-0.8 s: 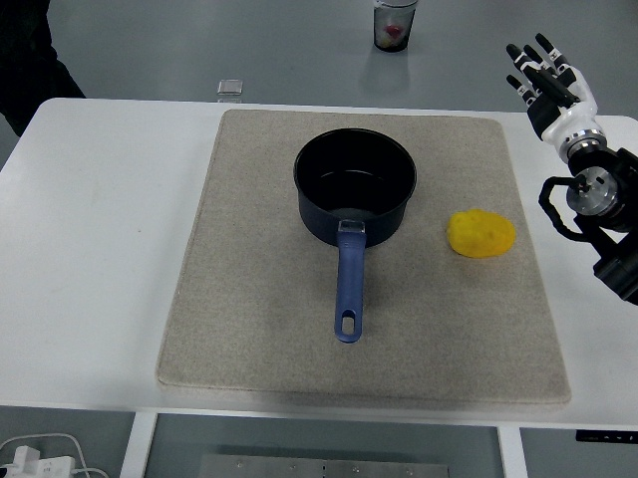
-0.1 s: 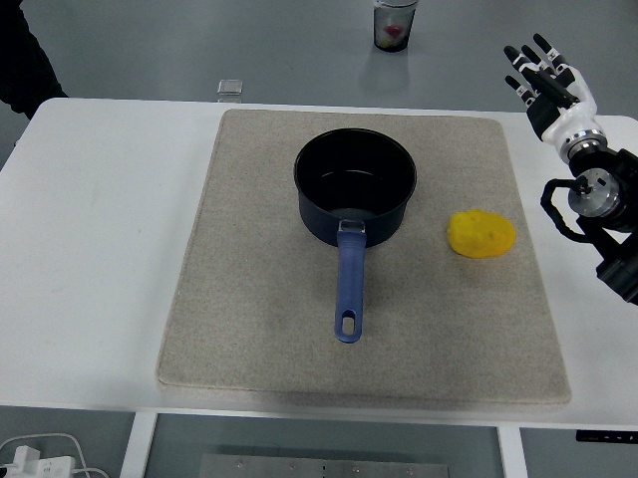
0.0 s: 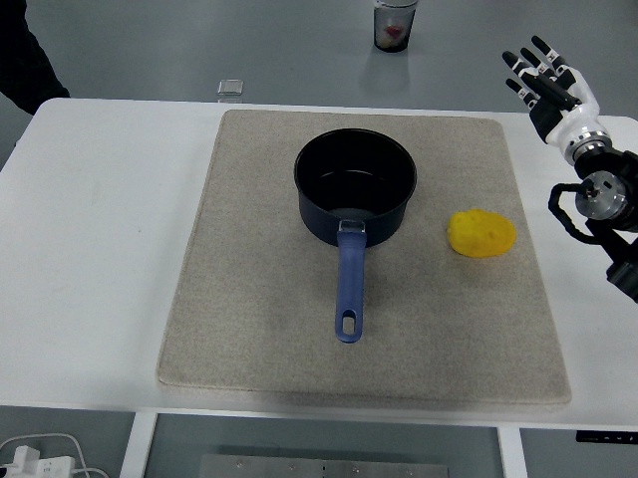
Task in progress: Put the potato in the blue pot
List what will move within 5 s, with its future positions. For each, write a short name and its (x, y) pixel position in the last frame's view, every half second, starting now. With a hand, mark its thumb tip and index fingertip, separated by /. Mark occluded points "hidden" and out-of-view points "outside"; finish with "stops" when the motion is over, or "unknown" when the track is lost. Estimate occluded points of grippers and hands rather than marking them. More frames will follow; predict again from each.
yellow potato: (480, 234) (480, 234) (480, 234) (480, 234) (480, 234) (480, 234) (480, 234) (480, 234) (480, 233) (480, 226) (475, 165)
black and white robot hand: (505, 55)/(534, 39) (498, 90)/(516, 47) (488, 161)/(486, 98) (475, 223)/(459, 149) (462, 252)/(442, 182) (462, 256)/(443, 188) (473, 256)/(454, 195) (474, 249)/(459, 203) (472, 243)/(465, 214) (472, 236)/(467, 208) (467, 175)/(463, 144)

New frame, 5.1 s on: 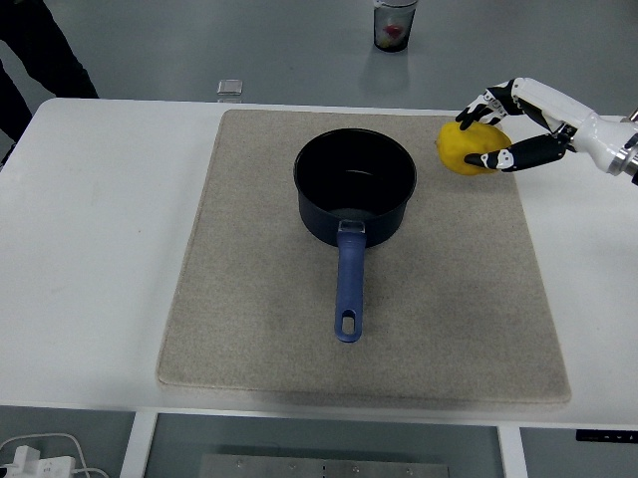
yellow potato: (474, 148) (395, 134) (351, 146) (339, 161) (348, 169) (339, 172) stops
black and white robot hand: (466, 158)/(462, 127) (388, 144)/(384, 113) (341, 156)/(336, 128) (330, 171)/(325, 144) (340, 178)/(334, 137) (345, 176)/(333, 111) (355, 145)/(345, 68) (395, 86)/(409, 19) (441, 61)/(467, 26) (463, 55)/(488, 50) (463, 46)/(486, 48)

